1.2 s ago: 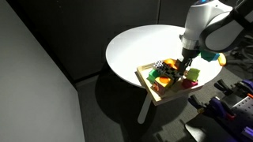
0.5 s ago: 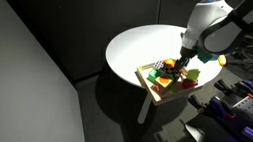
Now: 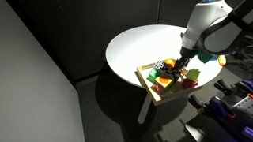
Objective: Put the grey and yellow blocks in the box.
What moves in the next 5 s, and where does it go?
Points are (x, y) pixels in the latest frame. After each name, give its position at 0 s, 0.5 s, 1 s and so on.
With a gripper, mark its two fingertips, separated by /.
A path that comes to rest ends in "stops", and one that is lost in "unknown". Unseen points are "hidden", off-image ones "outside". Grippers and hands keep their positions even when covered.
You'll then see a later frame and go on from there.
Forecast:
gripper: (185, 66)/(176, 72) (184, 65)/(175, 72) (184, 62)/(175, 68) (190, 60)/(180, 67) (196, 58)/(185, 64) (201, 50)/(189, 56) (204, 37)/(192, 44) (210, 33)/(197, 39) (218, 32)/(204, 37) (227, 32)/(210, 36) (237, 32)/(217, 37)

